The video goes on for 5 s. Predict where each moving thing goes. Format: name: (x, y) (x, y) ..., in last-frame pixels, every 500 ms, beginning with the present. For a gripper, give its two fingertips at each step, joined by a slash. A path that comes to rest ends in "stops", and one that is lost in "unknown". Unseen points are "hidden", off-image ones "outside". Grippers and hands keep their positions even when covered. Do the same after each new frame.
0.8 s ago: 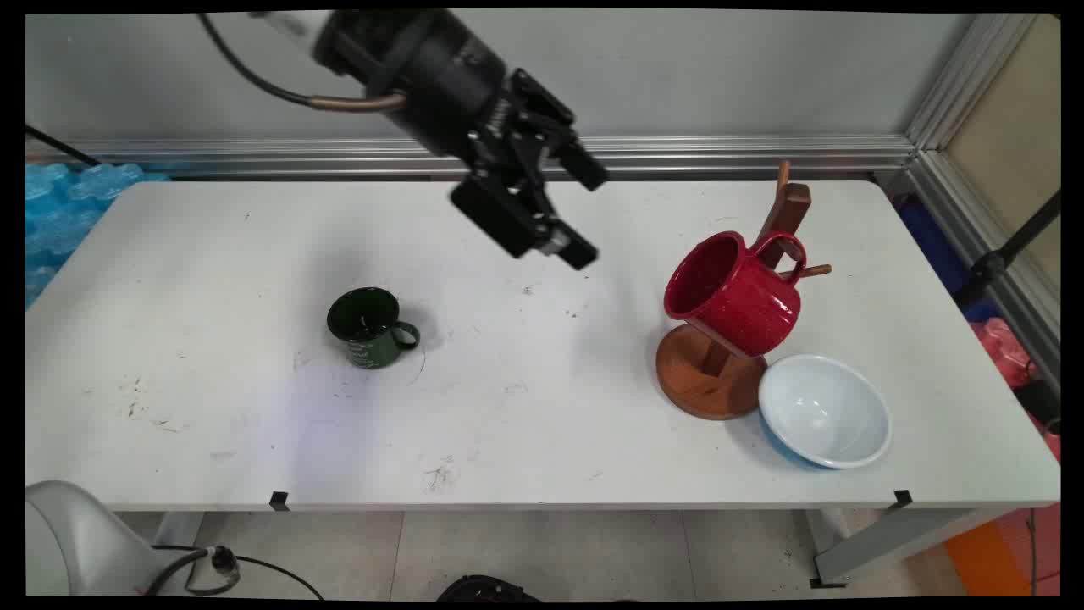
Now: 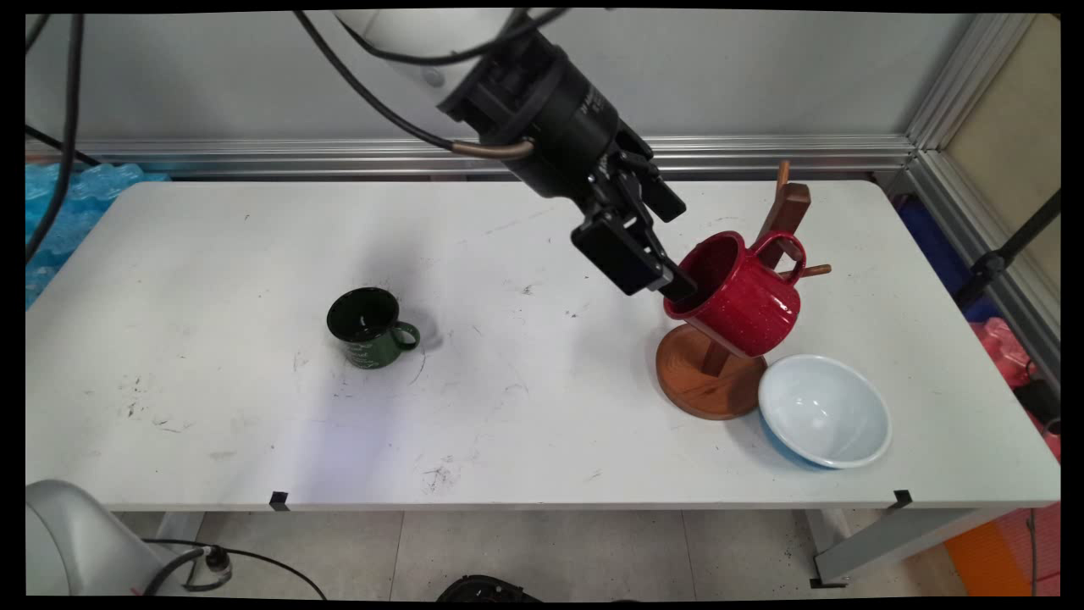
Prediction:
red mug: (735, 293) (735, 293) (735, 293) (735, 293) (740, 293) (749, 295) (757, 300) (765, 313) (761, 326) (695, 296) (603, 221)
black robot gripper: (691, 295)/(679, 213) (697, 310)/(686, 231) (706, 324)/(696, 247) (724, 332)/(711, 258) (733, 329)/(724, 286) (736, 326)/(733, 311) (741, 330)/(739, 315) (745, 345)/(743, 329) (736, 361)/(735, 344) (670, 330)/(672, 314) (581, 254)/(584, 241)

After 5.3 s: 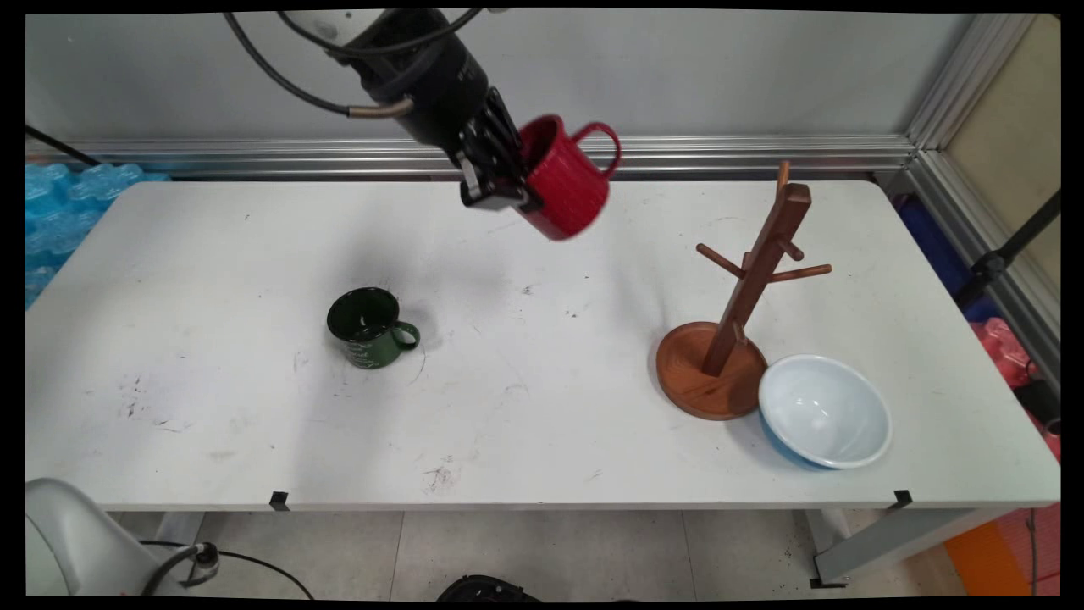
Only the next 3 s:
red mug: (557, 176) (521, 158) (491, 171) (466, 208) (445, 236) (435, 255) (435, 269)
black robot gripper: (537, 208)/(540, 197) (502, 189)/(504, 177) (473, 201)/(475, 189) (450, 237)/(452, 226) (430, 266)/(432, 256) (420, 284)/(422, 274) (418, 302)/(422, 285)

